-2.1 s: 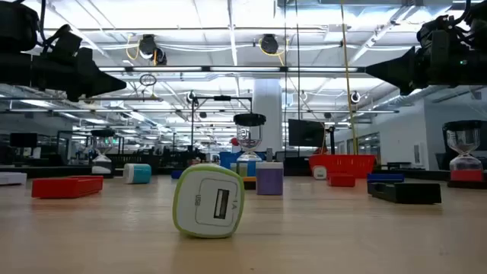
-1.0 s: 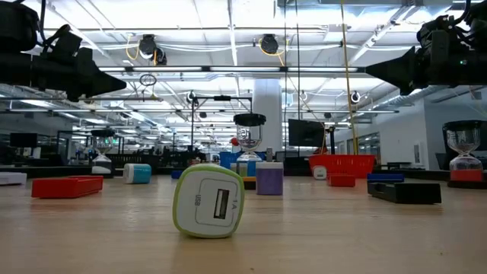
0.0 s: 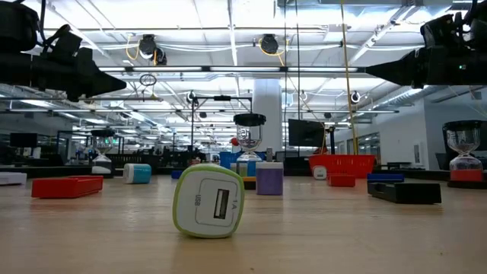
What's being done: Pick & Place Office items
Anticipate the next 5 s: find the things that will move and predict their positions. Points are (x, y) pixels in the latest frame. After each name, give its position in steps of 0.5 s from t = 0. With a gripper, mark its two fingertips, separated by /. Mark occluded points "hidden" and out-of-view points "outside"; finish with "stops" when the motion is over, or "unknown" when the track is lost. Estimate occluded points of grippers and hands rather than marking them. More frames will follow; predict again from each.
robot's right gripper: (366, 86)/(366, 86) (366, 85)/(366, 85) (377, 47)/(377, 47) (377, 48)/(377, 49) (378, 46)/(377, 46) (374, 46)/(374, 47) (363, 66)/(363, 66) (353, 68)/(353, 68) (352, 65)/(352, 65) (342, 62)/(342, 62) (335, 79)/(335, 79)

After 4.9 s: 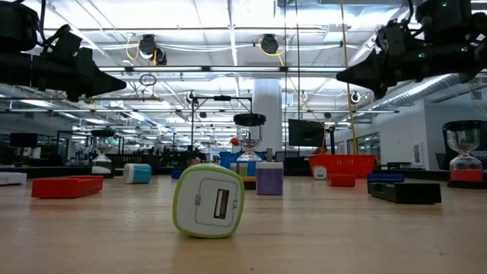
robot's right gripper: (336, 76)/(336, 76) (328, 79)/(328, 79) (328, 78)/(328, 78) (327, 50)/(327, 50) (298, 66)/(298, 66) (296, 86)/(296, 86) (298, 80)/(306, 86) (312, 118)/(315, 119) (310, 140)/(329, 140) (310, 165)/(331, 166) (313, 171)/(330, 172)

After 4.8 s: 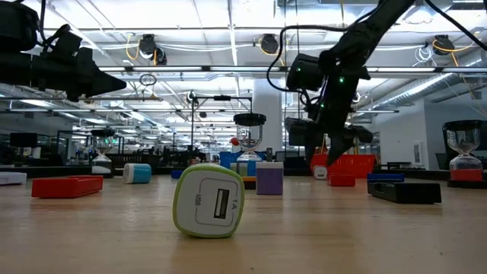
white and red USB charger: (320, 173) (323, 173) (322, 173) (328, 132) (336, 132) (331, 147) hidden hidden hidden hidden hidden
robot's left gripper: (126, 85)/(126, 84) (126, 85)/(126, 84) (125, 85)/(126, 84) (126, 85)/(126, 84) (126, 85)/(126, 84) (126, 85)/(126, 84) (126, 85)/(126, 84) (126, 85)/(126, 84) (126, 85)/(126, 84) (126, 83)/(126, 82) (127, 68)/(127, 66)
robot's right gripper: (308, 165)/(325, 167) (314, 171)/(329, 172) (313, 182)/(324, 181) (318, 137)/(328, 139) (325, 124)/(334, 125) (324, 160)/(333, 161) (318, 169)/(329, 169) (315, 146)/(325, 147) (304, 104)/(304, 104) (303, 70)/(303, 71) (303, 57)/(303, 57)

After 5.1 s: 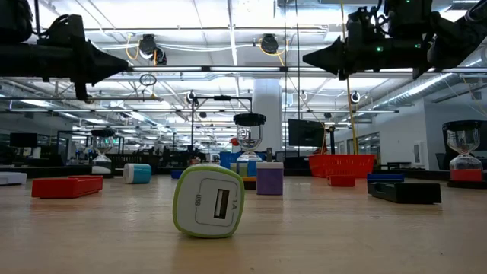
small dark blue block: (183, 174) (183, 174) (183, 174) (183, 174) (183, 174) (183, 174) (183, 174) (184, 174) (185, 174) (186, 142) (231, 113)
robot's left gripper: (129, 66)/(129, 64) (149, 78)/(149, 78) (179, 73)/(179, 73) (186, 95)/(186, 95) (185, 101)/(186, 101) (175, 123)/(176, 123) (192, 132)/(202, 130) (174, 162)/(195, 163) (180, 179)/(193, 180) (177, 144)/(188, 143) (228, 119)/(239, 115)

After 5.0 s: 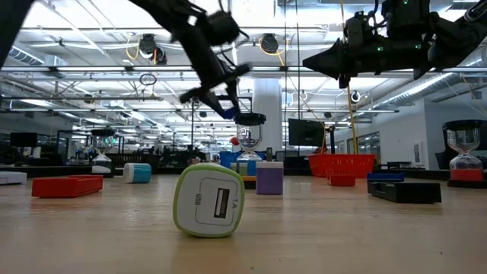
small dark blue block: (231, 113) (234, 149) hidden hidden hidden hidden hidden hidden hidden hidden hidden
robot's left gripper: (228, 119)/(239, 115) (231, 153)/(241, 150) (232, 162)/(242, 159) (228, 157)/(243, 153) (229, 114)/(232, 114) (223, 114)/(223, 114) (207, 152)/(207, 152) (216, 154)/(216, 154) (214, 145)/(214, 145) (214, 157)/(214, 157) (219, 154)/(219, 154)

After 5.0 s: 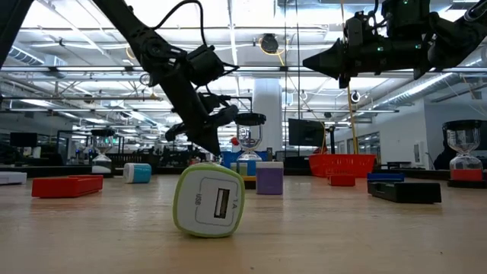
hourglass with white sand: (102, 154) (102, 154) (102, 154) (102, 154) (102, 154) (102, 154) (102, 154) (109, 146) (121, 123) (122, 136) (121, 147)
robot's left gripper: (219, 154)/(219, 154) (207, 92)/(208, 92) (142, 57)/(142, 57) (128, 81)/(128, 81) (109, 101)/(116, 101) (98, 111)/(118, 113) (95, 139)/(113, 142) (99, 147)/(112, 148) (120, 109)/(135, 108) (115, 134)/(130, 135) (116, 138)/(131, 138)
robot's right gripper: (302, 62)/(302, 62) (302, 62)/(302, 62) (302, 62)/(302, 62) (302, 59)/(302, 59) (302, 58)/(302, 59) (302, 58)/(302, 58) (302, 58)/(302, 58) (302, 58)/(302, 58) (302, 58)/(302, 58) (303, 54)/(302, 54) (303, 49)/(303, 50)

